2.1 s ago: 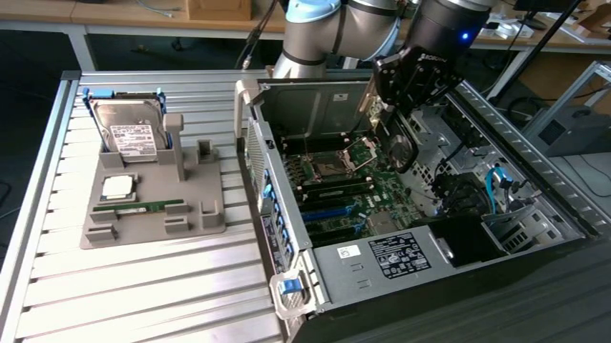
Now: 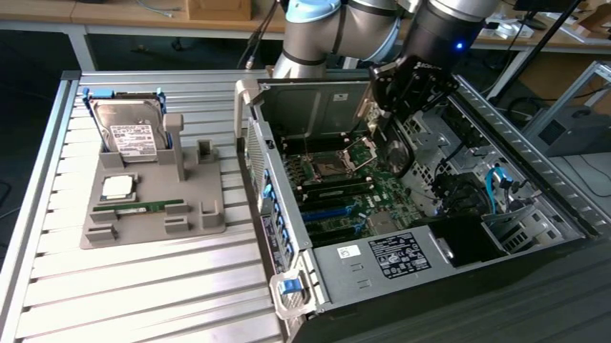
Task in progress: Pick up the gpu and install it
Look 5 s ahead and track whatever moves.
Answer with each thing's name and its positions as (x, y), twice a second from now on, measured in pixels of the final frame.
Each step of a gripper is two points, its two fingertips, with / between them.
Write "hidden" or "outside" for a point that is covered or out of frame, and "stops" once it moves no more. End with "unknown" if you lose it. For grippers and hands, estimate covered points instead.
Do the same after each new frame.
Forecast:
graphics card with black fan: (387, 136) (386, 138) (385, 139) (384, 140) (384, 141) (383, 143) (382, 144) stops
black two-finger gripper: (384, 130)/(393, 127) (383, 131)/(393, 128) (382, 132)/(392, 130) (381, 134)/(391, 131) (381, 135)/(390, 133) (380, 136)/(390, 133) (379, 138)/(389, 135) (378, 139)/(388, 136) stops

